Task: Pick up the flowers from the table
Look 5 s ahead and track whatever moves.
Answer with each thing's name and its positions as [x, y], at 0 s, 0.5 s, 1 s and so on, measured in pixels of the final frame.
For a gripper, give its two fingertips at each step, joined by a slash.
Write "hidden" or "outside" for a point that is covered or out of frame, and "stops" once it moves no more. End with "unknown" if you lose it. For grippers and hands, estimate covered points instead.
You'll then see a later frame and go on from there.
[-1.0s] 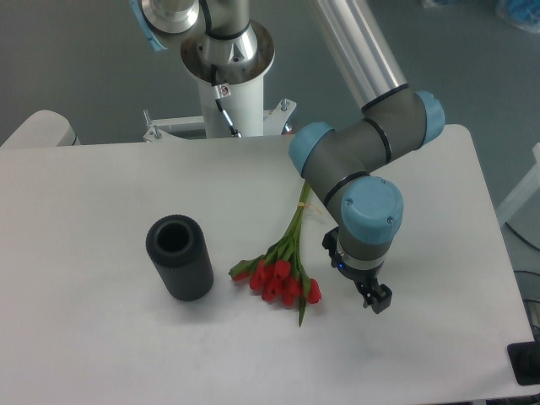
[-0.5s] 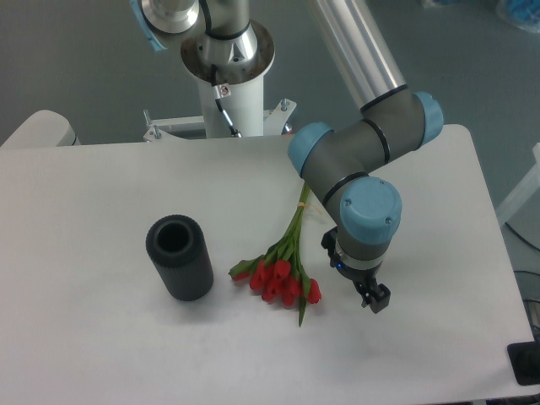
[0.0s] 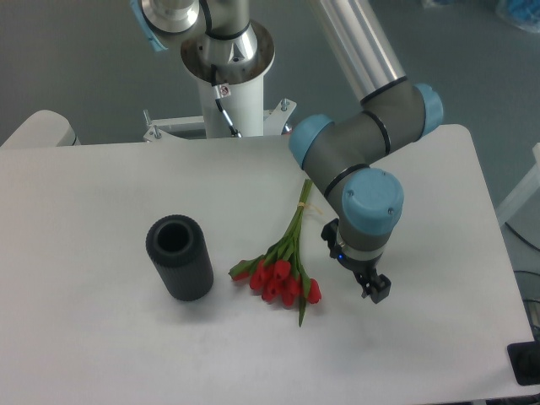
bouquet of red tulips: [283, 263] [283, 263] [283, 263] [283, 263] [283, 263] [283, 263] [294, 269] [305, 276] [319, 292] [325, 313] [331, 318]
black robot gripper: [332, 256]/[364, 296] [326, 231]/[357, 270] [311, 212]/[343, 248] [291, 209]/[325, 240] [276, 217]/[313, 243] [274, 225]/[303, 245] [293, 235]/[312, 248] [313, 245]/[325, 253] [333, 261]/[340, 266] [344, 283]/[352, 289] [351, 290]/[359, 296]

